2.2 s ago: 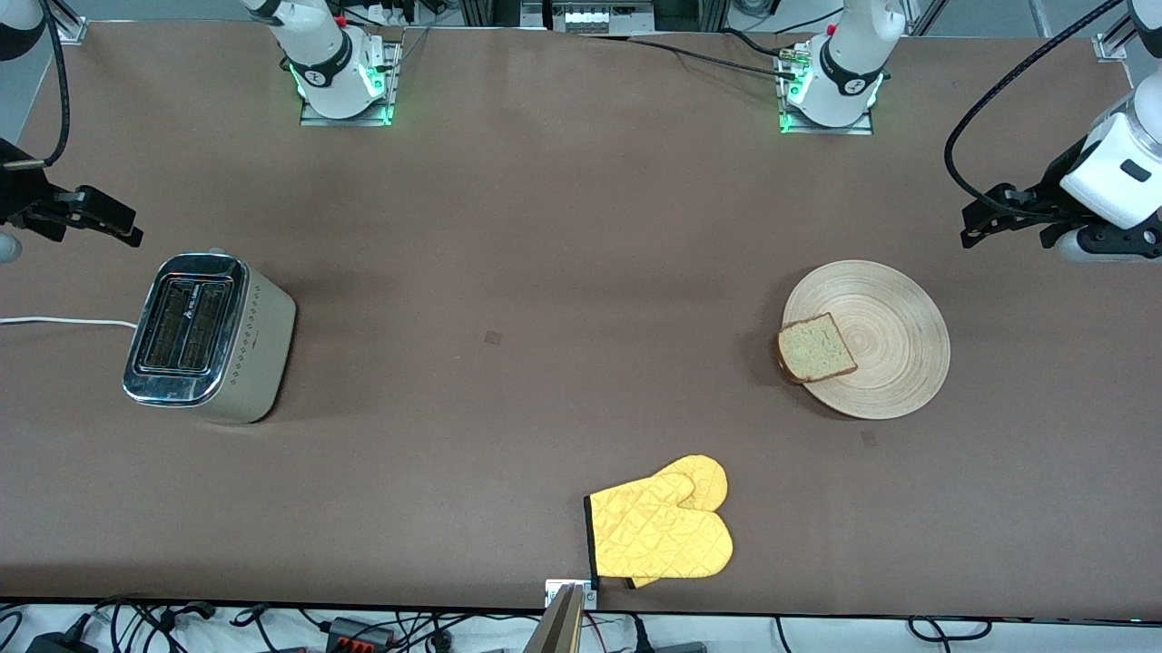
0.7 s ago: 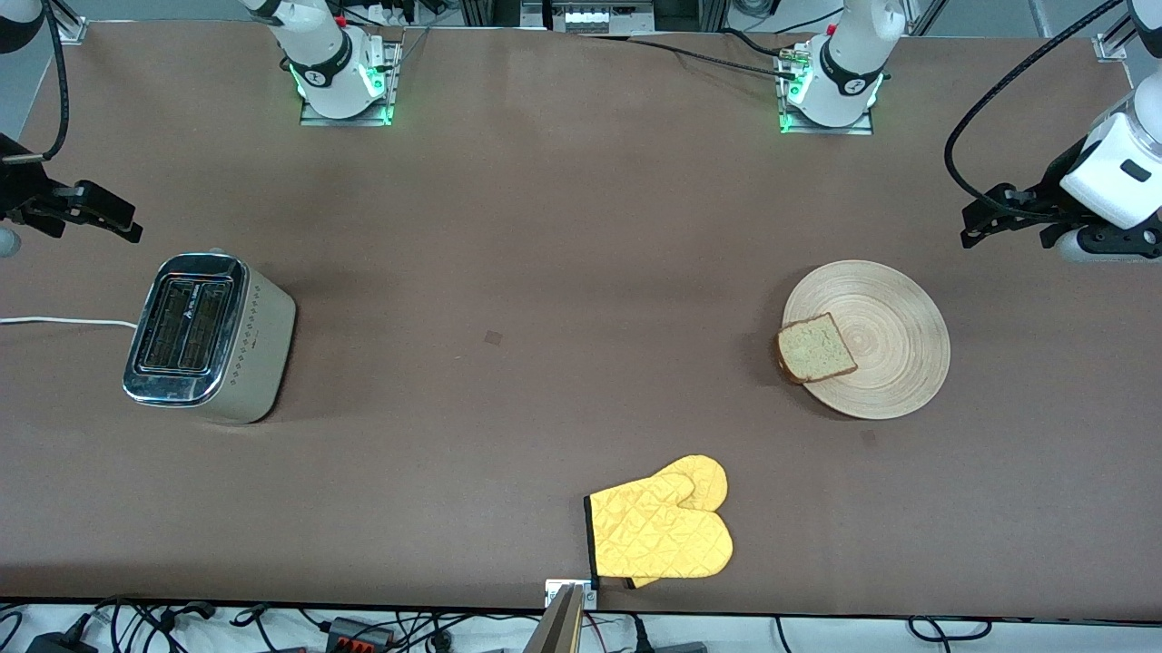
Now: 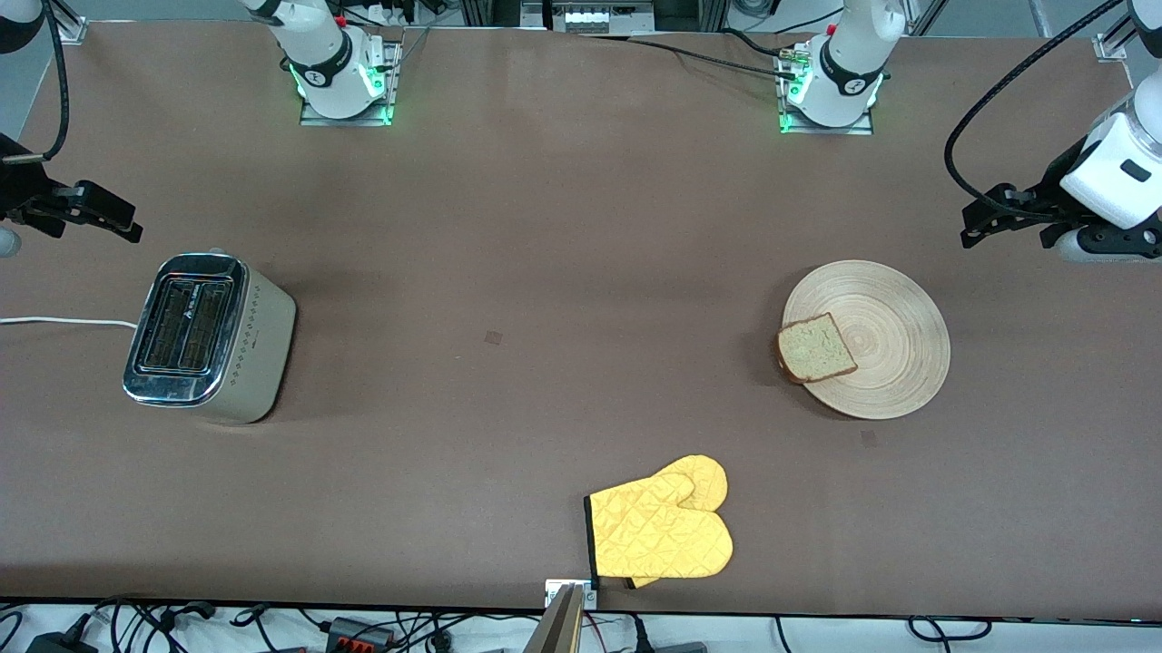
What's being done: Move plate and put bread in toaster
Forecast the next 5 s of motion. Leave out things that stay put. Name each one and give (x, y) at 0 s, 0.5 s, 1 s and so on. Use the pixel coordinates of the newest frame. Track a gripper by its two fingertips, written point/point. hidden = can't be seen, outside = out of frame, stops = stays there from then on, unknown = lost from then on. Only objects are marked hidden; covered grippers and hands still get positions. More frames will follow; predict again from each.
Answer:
robot's left gripper: (966, 241)/(1039, 242) (966, 241)/(1039, 242) (965, 238)/(1037, 238) (976, 261)/(1043, 258) (1030, 306)/(1072, 310) (1034, 321)/(1053, 329) (979, 336)/(982, 342) (951, 339)/(954, 344) (933, 342)/(938, 350) (924, 342)/(927, 348) (925, 343)/(926, 345)

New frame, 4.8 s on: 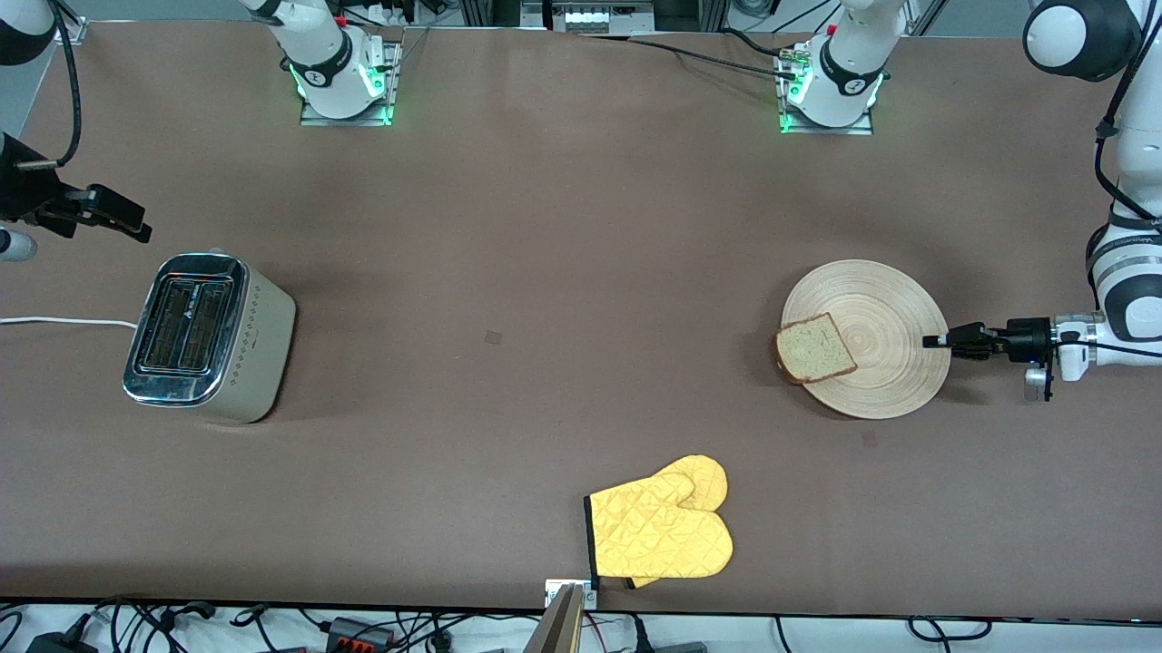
round wooden plate: (864, 339) (866, 340) (814, 345) (727, 351) (639, 358) (568, 347) (568, 332) stops
slice of bread: (815, 348) (811, 348) (758, 351) (670, 357) (583, 362) (512, 352) (516, 334) stops
robot's left gripper: (924, 343)/(925, 345) (925, 344)/(926, 346) (914, 344)/(914, 347) (826, 353)/(826, 355) (711, 369)/(712, 371) (629, 354)/(631, 356) (627, 341)/(630, 343) (638, 339)/(649, 354) (740, 328)/(751, 359) (825, 322)/(851, 356) (822, 315)/(871, 342)
robot's right gripper: (76, 232)/(145, 236) (138, 250)/(206, 248) (203, 268)/(269, 265) (229, 294)/(293, 290) (228, 294)/(292, 290) (227, 295)/(291, 291) (248, 293)/(309, 289) (286, 296)/(344, 291) (342, 298)/(393, 294) (399, 308)/(442, 308) (437, 326)/(478, 325)

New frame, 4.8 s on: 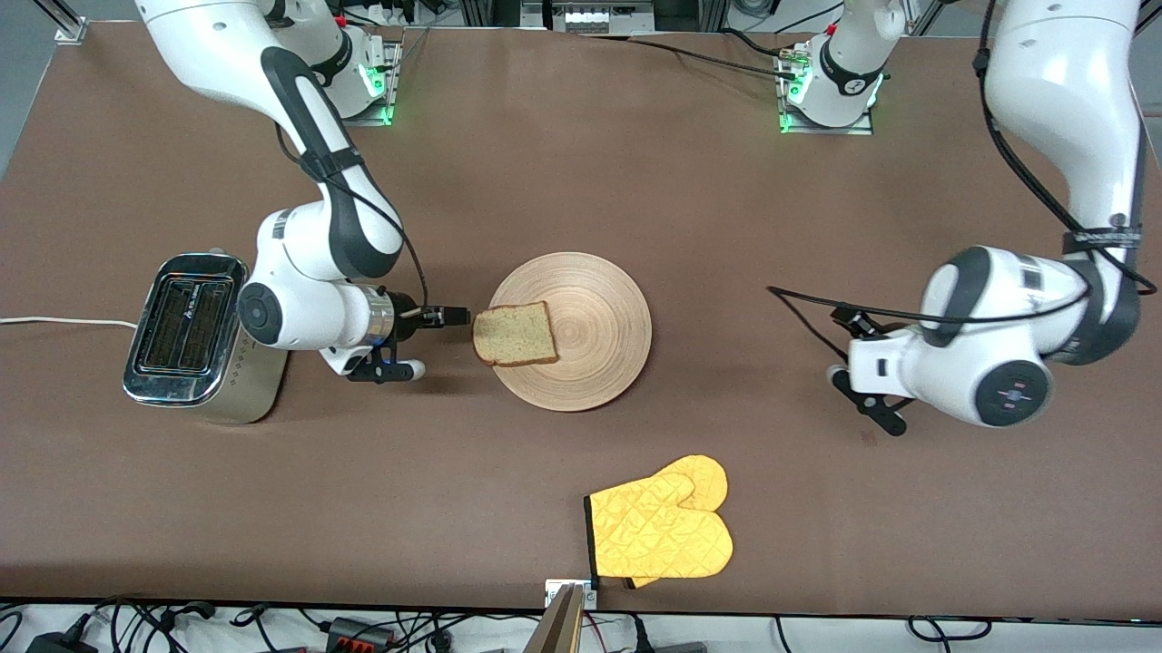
slice of bread: (516, 334) (516, 334) (516, 334) (516, 334) (516, 337) (510, 344) (393, 343) (267, 316) (181, 296) (164, 306) (172, 313)
robot's left gripper: (841, 318)/(881, 353) (820, 320)/(873, 339) (854, 336)/(910, 350) (939, 341)/(1012, 350) (925, 279)/(999, 283) (950, 255)/(1026, 256) (966, 256)/(1041, 256) (971, 242)/(1045, 246) (963, 231)/(1035, 236) stops
robot's right gripper: (422, 319)/(464, 317) (447, 332)/(486, 330) (459, 338)/(489, 337) (462, 339)/(492, 338) (480, 339)/(489, 339) (481, 343)/(485, 342) (368, 342)/(373, 342) (237, 310)/(243, 311) (134, 284)/(142, 285) (133, 298)/(141, 299) (138, 304)/(145, 305)

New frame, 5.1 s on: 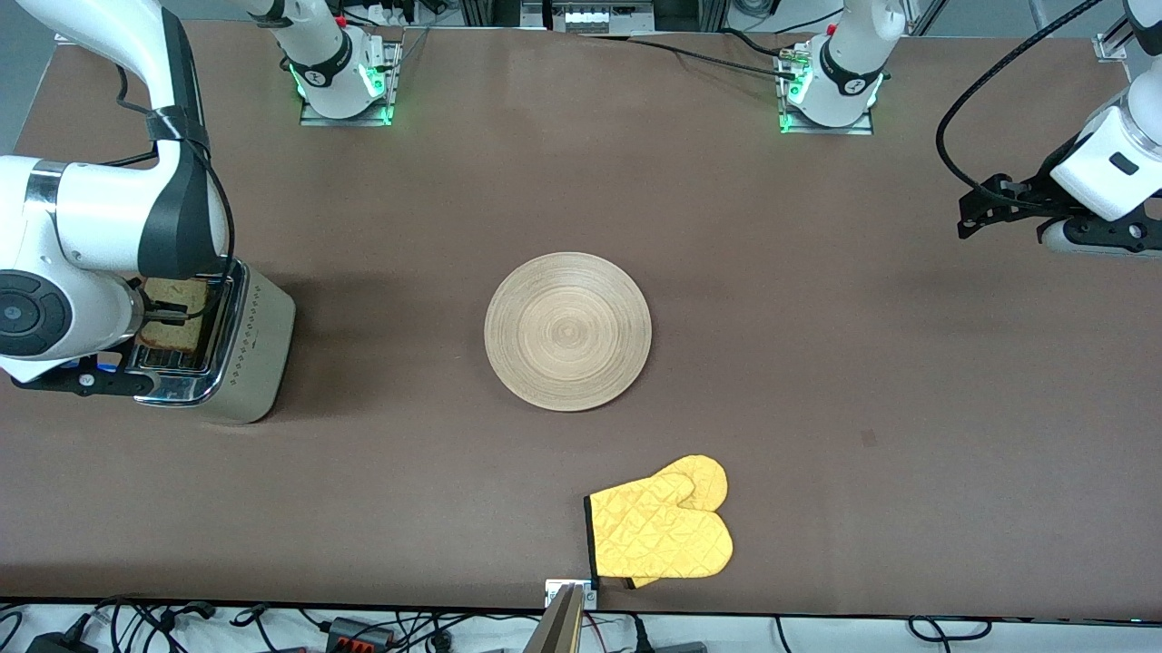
robot's right gripper: (139, 305)/(146, 306) (159, 305)/(166, 306) (159, 310)/(166, 312) (154, 319)/(161, 320) (151, 318)/(176, 322) (130, 318)/(200, 330) (122, 312)/(189, 325) (107, 309)/(175, 322) (48, 303)/(114, 313) (44, 282)/(115, 290) (58, 246)/(128, 254)

